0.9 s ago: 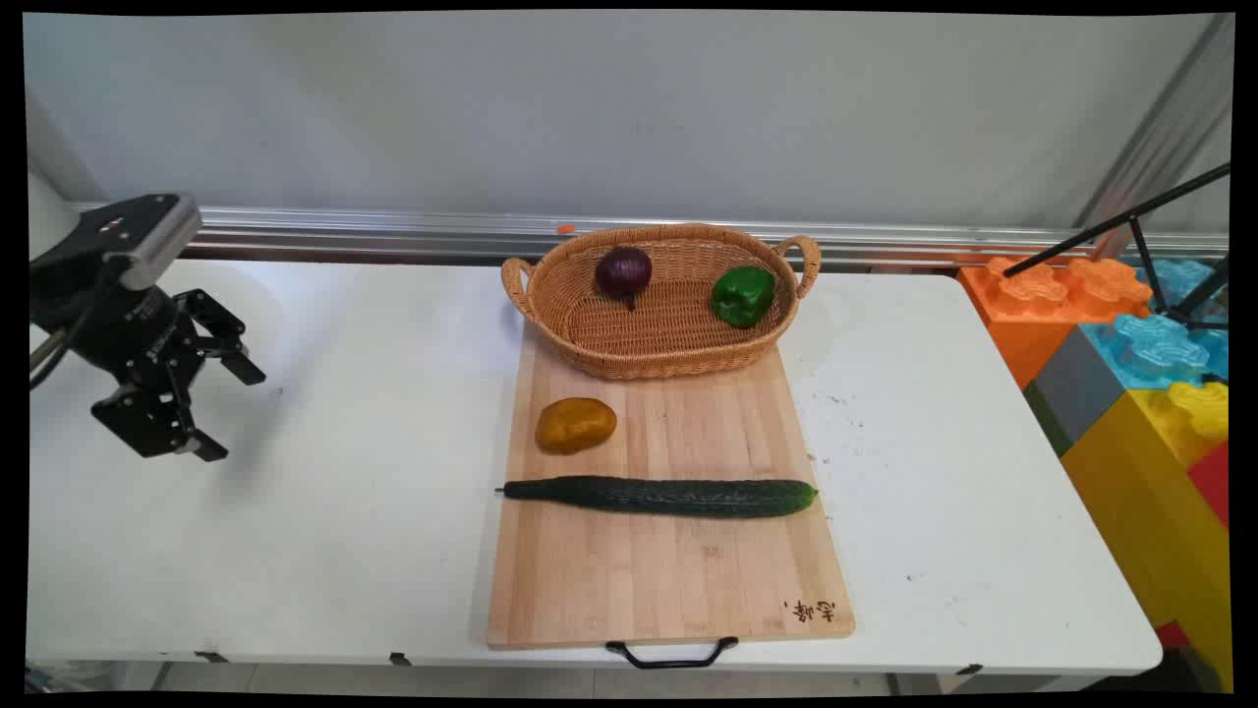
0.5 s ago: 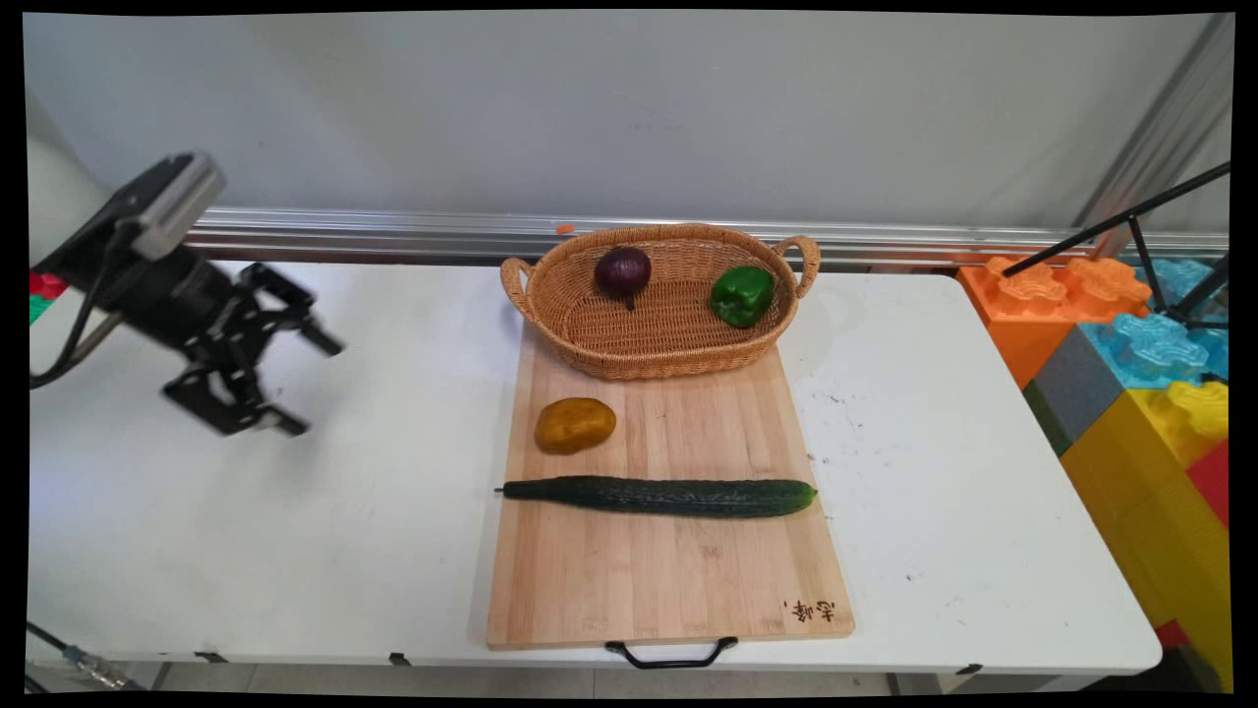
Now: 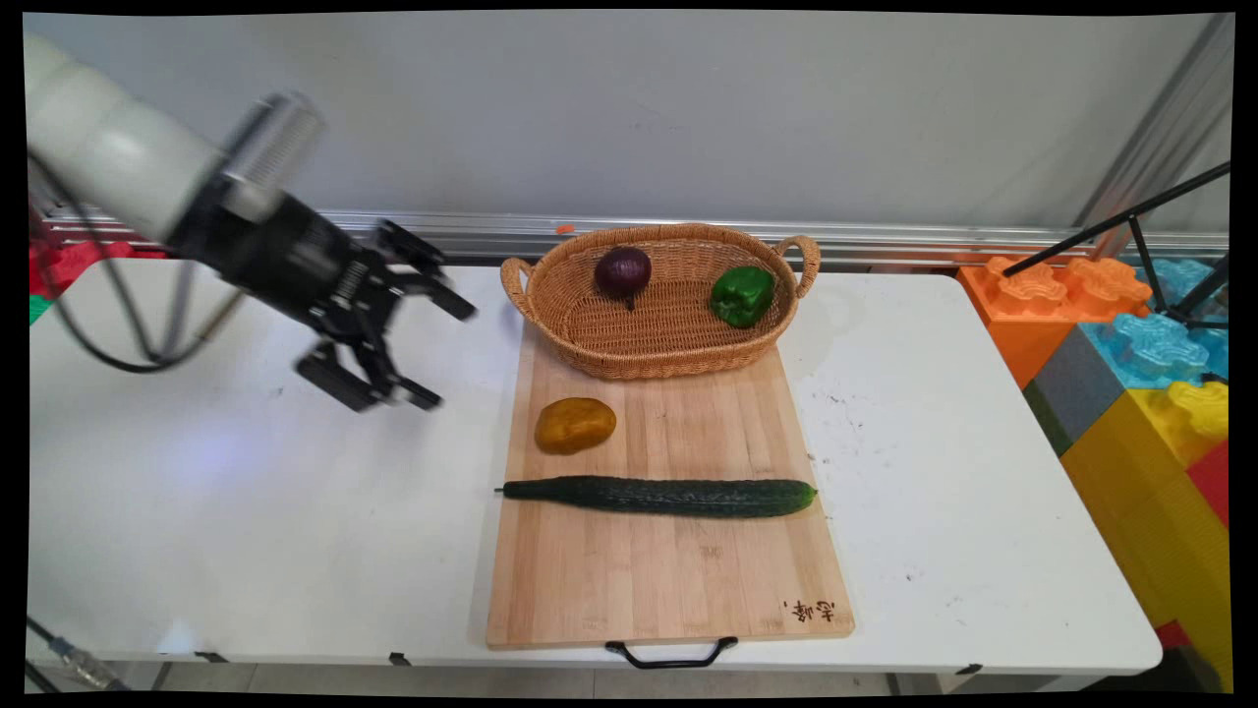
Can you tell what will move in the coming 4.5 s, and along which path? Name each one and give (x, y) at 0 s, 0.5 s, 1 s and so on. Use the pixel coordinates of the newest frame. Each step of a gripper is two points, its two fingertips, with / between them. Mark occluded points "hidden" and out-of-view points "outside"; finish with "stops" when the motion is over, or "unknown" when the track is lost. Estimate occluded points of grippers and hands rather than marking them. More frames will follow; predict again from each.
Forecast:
long green cucumber: (660, 498) (660, 498) (660, 498) (660, 497) (660, 496) (659, 494) (655, 428) (651, 297) (651, 237) (670, 252)
black robot gripper: (470, 313)/(436, 403) (542, 366)/(514, 449) (614, 420)/(591, 495) (647, 444)/(632, 515) (655, 474)/(647, 514) (653, 478)/(645, 508) (651, 416)/(643, 446) (649, 288)/(640, 313) (648, 226)/(637, 253) (668, 242)/(660, 267)

